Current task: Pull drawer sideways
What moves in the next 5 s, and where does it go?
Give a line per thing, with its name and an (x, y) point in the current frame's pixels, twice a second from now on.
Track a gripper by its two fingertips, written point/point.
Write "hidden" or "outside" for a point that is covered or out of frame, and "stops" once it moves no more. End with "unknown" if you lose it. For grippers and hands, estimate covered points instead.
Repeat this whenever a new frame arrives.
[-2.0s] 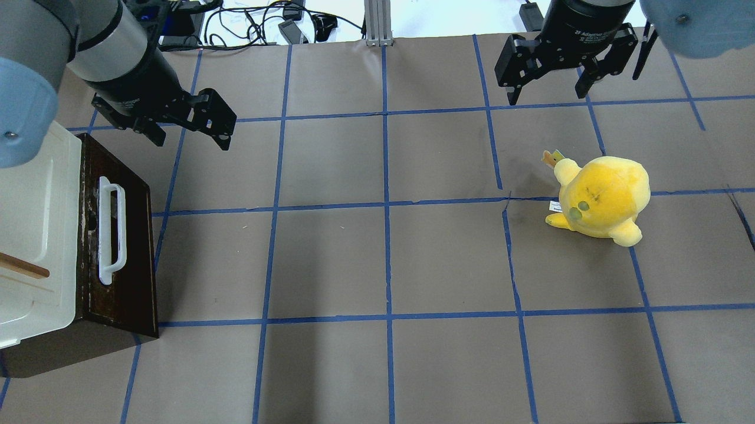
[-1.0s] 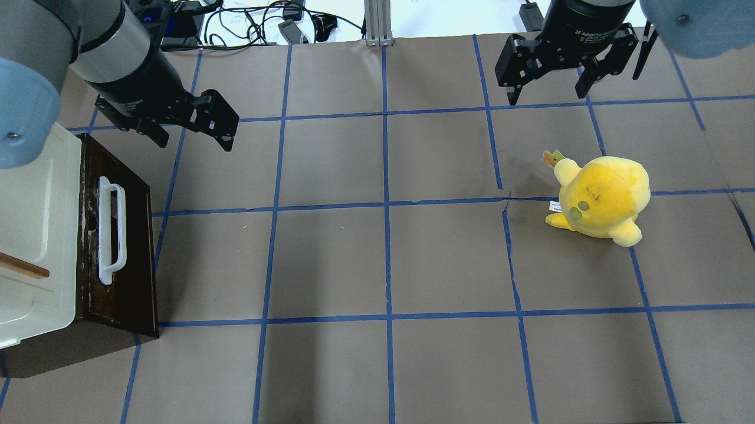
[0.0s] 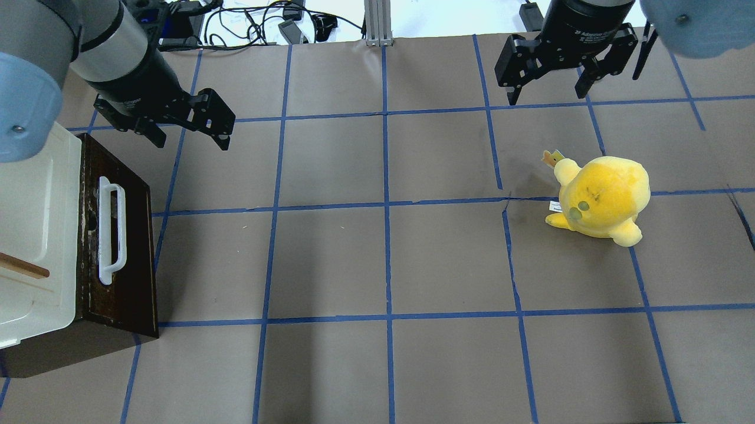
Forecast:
robot's left gripper: (168, 143)/(226, 145) (175, 142)/(231, 142) (173, 153)/(227, 153) (170, 173)/(221, 172) (157, 185)/(207, 186) (143, 194)/(192, 195) (129, 192)/(179, 192) (115, 195)/(165, 195) (117, 207)/(160, 206) (114, 209)/(157, 208) (113, 211)/(155, 210)

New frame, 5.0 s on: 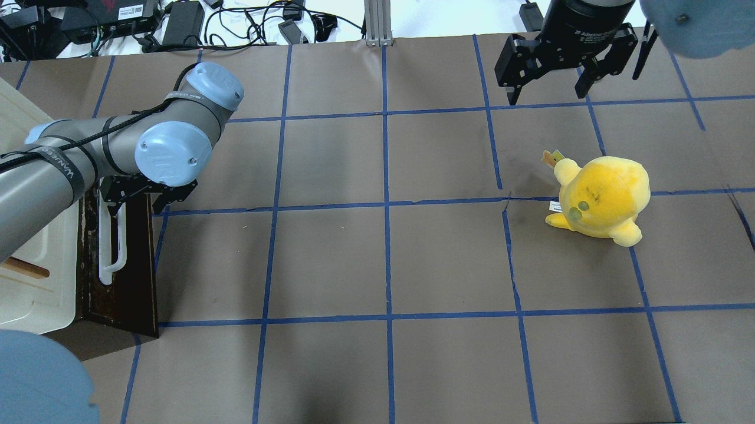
robot's left gripper: (114, 211)/(154, 210) (116, 215)/(151, 215) (115, 215)/(151, 215) (117, 217)/(147, 216) (115, 217)/(145, 216) (111, 217)/(138, 217) (113, 217)/(135, 217) (114, 217)/(131, 216) stops

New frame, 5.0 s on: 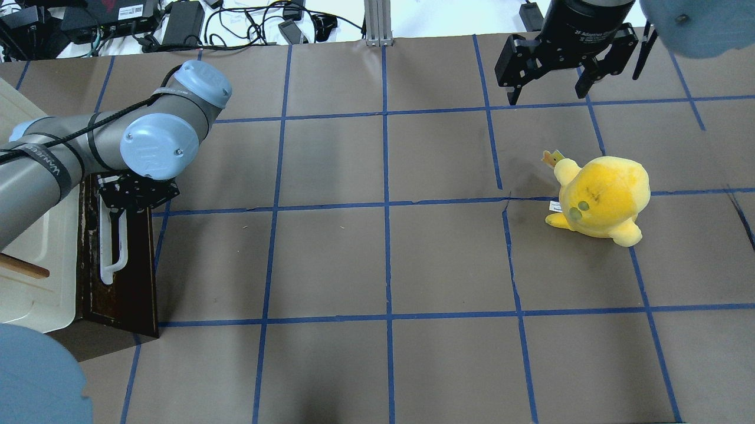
wooden drawer with white handle: (57, 246) (59, 246) (63, 245) (71, 242) (76, 241) (83, 240) (92, 238) (100, 235) (110, 232) (116, 231) (126, 229)
robot's left gripper: (115, 218)/(126, 218) (116, 218)/(126, 218) (121, 217)/(131, 217) (128, 214)/(137, 214) (136, 213)/(145, 213) (142, 210)/(151, 210) (151, 207)/(161, 207) (159, 202)/(169, 202) (167, 200)/(176, 200) (174, 200)/(183, 200) (185, 198)/(194, 198)

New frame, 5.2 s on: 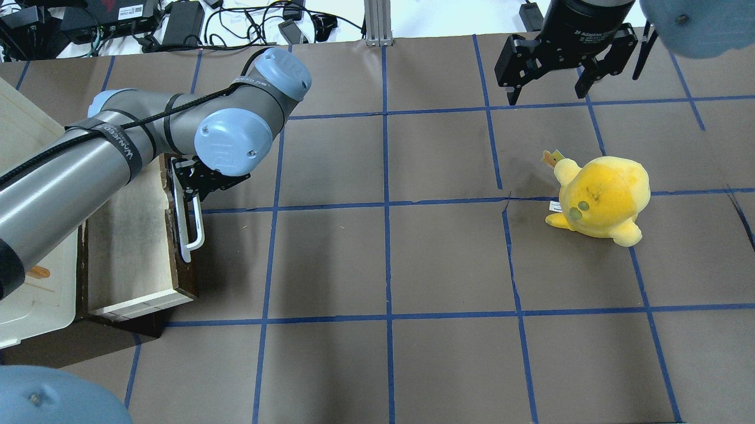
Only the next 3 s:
wooden drawer with white handle: (130, 228) (136, 228) (142, 227) stops
robot's left gripper: (189, 197)/(198, 197) (199, 196)/(208, 195) (202, 194)/(216, 194) (189, 183)/(235, 182) (213, 157)/(264, 147) (213, 119)/(272, 116) (163, 117)/(225, 113)

